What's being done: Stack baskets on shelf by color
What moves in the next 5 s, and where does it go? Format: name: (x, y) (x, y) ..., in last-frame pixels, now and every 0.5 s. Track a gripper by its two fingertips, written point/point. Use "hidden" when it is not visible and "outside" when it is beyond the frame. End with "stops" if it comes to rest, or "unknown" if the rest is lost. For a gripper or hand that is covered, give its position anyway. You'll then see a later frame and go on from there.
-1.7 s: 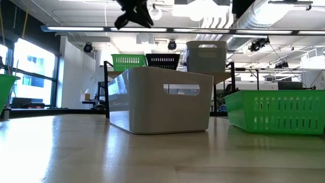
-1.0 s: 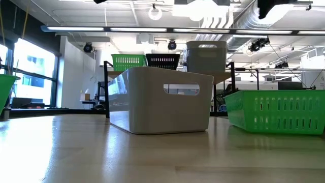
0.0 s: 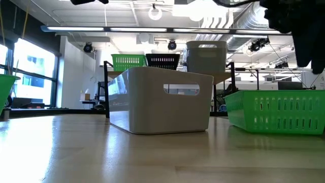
green slotted basket: (280, 111) (280, 111) (279, 107) (275, 86) (238, 55) (200, 29) (186, 34) (172, 39) (159, 33) (153, 29) (149, 25)
robot's left gripper: (111, 6)/(112, 2) (111, 6)/(112, 2) (111, 6)/(112, 2) (107, 4)/outside (115, 4)/outside outside (159, 17)/(159, 11) (160, 27)/(159, 22) (156, 33)/(156, 30) (154, 32)/(154, 32) (150, 32)/(150, 32)
robot's right gripper: (301, 69)/(313, 73) (299, 95)/(313, 99) (286, 105)/(291, 106) (277, 87)/(277, 87) (242, 29)/(242, 29) (212, 27)/(212, 27) (194, 30)/(194, 30) (187, 33)/(187, 33) (175, 24)/(175, 24) (174, 21)/(174, 21) (172, 18)/(179, 25)

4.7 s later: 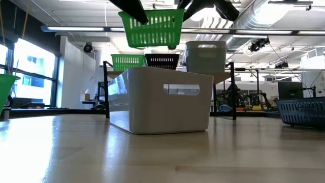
green slotted basket: (152, 28) (146, 23) (141, 18) (134, 23) (127, 34) (129, 46) (131, 54) (130, 58) (130, 62) stops
robot's left gripper: (153, 31)/(153, 31) (141, 33)/(141, 33) (139, 3)/(139, 3) (130, 6)/(130, 6) (123, 26)/(123, 26) (126, 40)/(126, 40) (127, 47)/(127, 47) (128, 50)/(127, 51) (123, 52)/(122, 52) (125, 43)/(125, 43) (128, 22)/(128, 20)
robot's right gripper: (174, 21)/(175, 22) (174, 9)/(183, 19) outside/(194, 2) outside/(198, 4) (195, 2)/(200, 9) (200, 5)/(204, 11) outside/(209, 6) outside/(209, 5) outside/(209, 4) outside/(210, 4) (254, 4)/(254, 14)

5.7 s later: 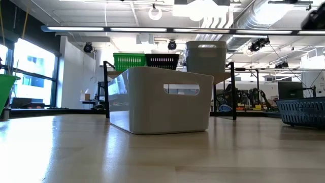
black slotted basket: (308, 112) (308, 112) (308, 112) (311, 110) (306, 92) (270, 58) (220, 26) (188, 4) (181, 0) (173, 19) (168, 33)
robot's left gripper: (126, 0)/outside outside (126, 0)/outside (126, 2)/outside (126, 2)/outside (126, 2)/outside (126, 7)/(126, 6) (125, 12)/(125, 11) stops
robot's right gripper: outside outside outside outside outside (282, 25)/(282, 25) outside outside outside (175, 18)/(175, 18) (171, 32)/(171, 32)

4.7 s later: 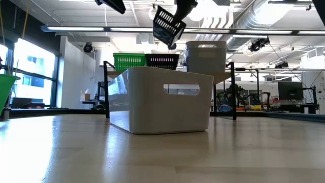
black slotted basket: (169, 26) (167, 37) (168, 47) (169, 52) (167, 53) (165, 56) (165, 58) (165, 62) stops
robot's left gripper: (124, 13)/(126, 11) (124, 13)/(126, 11) (124, 13)/(126, 11) (125, 13)/(126, 11) (124, 13)/(126, 11) (124, 13)/(125, 12) (116, 17)/(116, 15) (115, 16)/(116, 14) (110, 15)/(111, 12) (88, 11)/(86, 6) outside
robot's right gripper: (173, 25)/(173, 25) (170, 37)/(170, 37) (172, 49)/(172, 49) (174, 50)/(174, 50) (173, 50)/(173, 49) (170, 38)/(170, 39) (169, 44)/(170, 44) (169, 49)/(170, 50) (172, 37)/(173, 38) (174, 25)/(175, 28) (172, 13)/(175, 17)

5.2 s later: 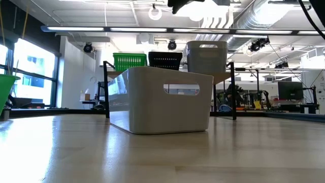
green slotted basket: (4, 94) (4, 94) (4, 94) (4, 94) (5, 95) (14, 77) (46, 36) (86, 14) (111, 13) (119, 22) (124, 36)
robot's left gripper: outside outside outside outside outside outside outside (71, 4)/(71, 4) (102, 9)/(102, 9) (114, 20)/(114, 20) (122, 35)/(122, 35)
robot's right gripper: (172, 8)/(175, 12) (172, 3)/(176, 8) (172, 3)/(176, 8) (172, 3)/(176, 8) (172, 1)/(176, 6) outside/(182, 1) outside outside outside/(187, 1) (181, 9)/(183, 12) (180, 13)/(182, 17)

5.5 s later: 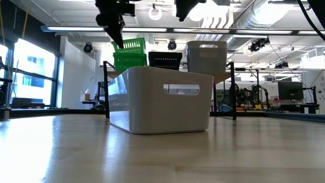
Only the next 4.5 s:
green slotted basket: (129, 51) (130, 56) (130, 60) stops
gray plastic bin: (160, 100) (160, 100) (160, 100) (160, 100) (160, 100) (160, 100) (160, 100) (160, 100) (164, 100) (173, 96)
robot's left gripper: (122, 47)/(122, 47) (123, 50)/(122, 50) (122, 46)/(121, 47) (118, 22)/(118, 20) outside outside outside stops
robot's right gripper: (179, 17)/(182, 20) (179, 17)/(181, 20) (178, 16)/(180, 19) outside/(183, 5) outside outside (187, 32)/(179, 38) (184, 73)/(177, 74) (183, 110)/(177, 107) (187, 112)/(186, 112)

